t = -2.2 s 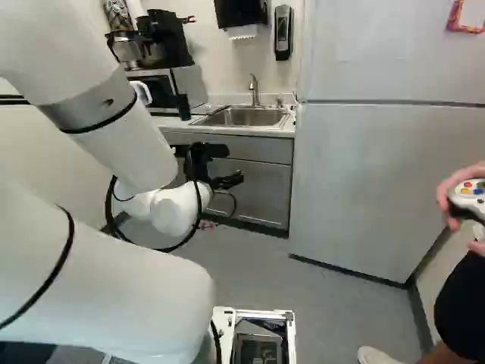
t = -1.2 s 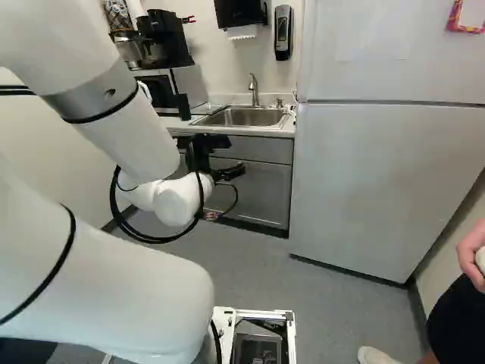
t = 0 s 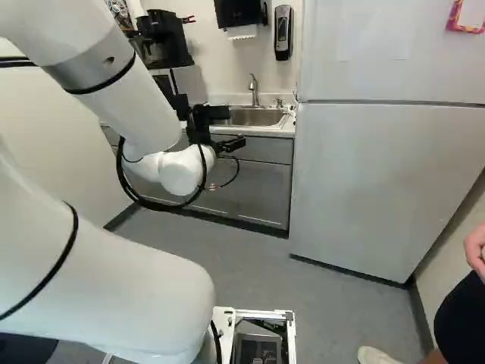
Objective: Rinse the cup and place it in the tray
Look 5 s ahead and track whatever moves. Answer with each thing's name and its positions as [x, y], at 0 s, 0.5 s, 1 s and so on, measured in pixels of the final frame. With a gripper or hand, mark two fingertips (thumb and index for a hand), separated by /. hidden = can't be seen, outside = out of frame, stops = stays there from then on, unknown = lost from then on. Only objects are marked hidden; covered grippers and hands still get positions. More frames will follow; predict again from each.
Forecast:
black robot gripper: [208, 137]/[243, 140] [208, 126]/[243, 128] [208, 115]/[243, 117] [208, 105]/[243, 106] [208, 96]/[244, 97] [208, 88]/[244, 89] [208, 82]/[244, 82] [208, 75]/[244, 75] [208, 68]/[244, 68] [208, 63]/[244, 63] [208, 60]/[244, 60]
human hand on the left: [483, 240]/[483, 278] [483, 240]/[483, 277] [483, 240]/[483, 276] [483, 240]/[483, 276] [483, 240]/[483, 276] [483, 241]/[483, 276] [483, 242]/[483, 276] [483, 242]/[483, 277] [483, 243]/[483, 278] [483, 244]/[483, 281] [483, 258]/[483, 286]

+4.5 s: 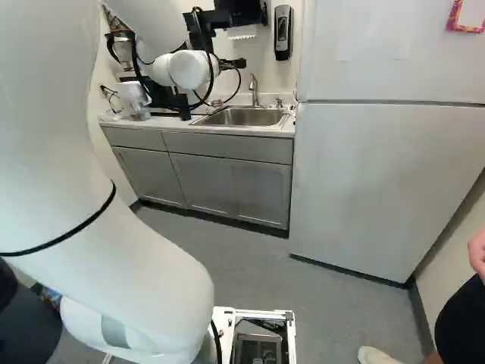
dark blue cup: [183, 107] [183, 107] [183, 107] [179, 109] [172, 112] [170, 115] [172, 118] [169, 122] [164, 125] stops
metal faucet handle: [253, 78] [253, 78] [253, 78] [251, 78] [248, 80] [252, 81] [261, 82] [266, 84] stops
human hand on the left: [483, 244]/[483, 281] [483, 258]/[483, 286] [483, 269]/[482, 290] outside outside outside outside outside outside outside outside

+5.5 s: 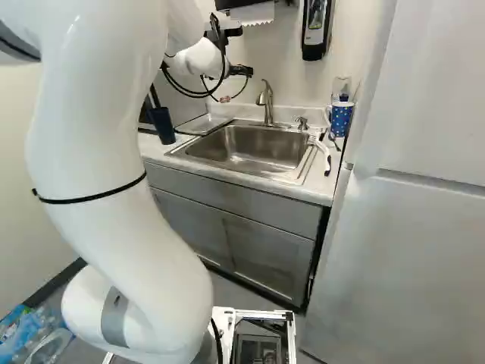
black robot gripper: [221, 74]/[252, 75] [228, 82]/[257, 83] [235, 83]/[263, 85] [238, 76]/[265, 77] [238, 74]/[265, 76] [238, 73]/[266, 75] [239, 73]/[269, 74] [242, 75]/[274, 77] [240, 93]/[276, 93] [236, 105]/[273, 105] [233, 116]/[269, 117]

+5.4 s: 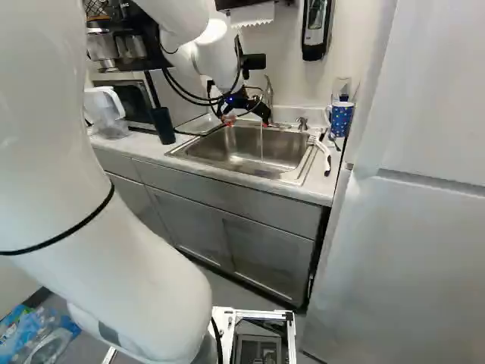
black robot gripper: [230, 125]/[265, 126] [218, 126]/[253, 125] [206, 126]/[241, 125] [195, 125]/[230, 124] [183, 125]/[218, 124] [171, 127]/[207, 123] [159, 128]/[195, 124] [153, 130]/[188, 125] [152, 132]/[186, 127] stops

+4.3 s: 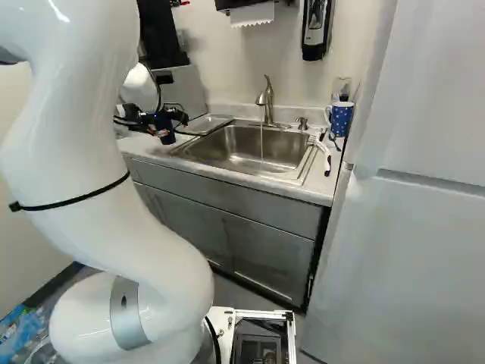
dark blue cup: [163, 126] [163, 126] [163, 126] [163, 126] [163, 126] [163, 126] [163, 126] [166, 123] [170, 120] [180, 116] [190, 112]
black robot gripper: [152, 133]/[185, 127] [152, 131]/[183, 127] [152, 129]/[184, 125] [153, 126]/[185, 123] [153, 124]/[185, 122] [153, 125]/[184, 122] [154, 126]/[181, 123] [157, 124]/[180, 121] [161, 121]/[179, 118] [172, 116]/[189, 114] [182, 112]/[199, 110]

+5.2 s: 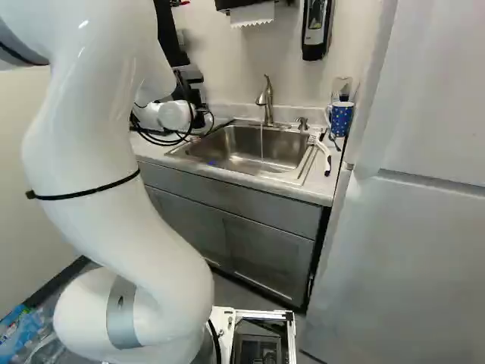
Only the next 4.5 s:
dark blue cup: [194, 110] [205, 109] [217, 113] [227, 121] [238, 128] [248, 134] [258, 134] stops
black robot gripper: [186, 111]/[203, 108] [197, 110]/[214, 108] [208, 113]/[226, 111] [218, 121]/[236, 119] [229, 128]/[247, 127] [240, 133]/[257, 133] [249, 133]/[266, 133] stops

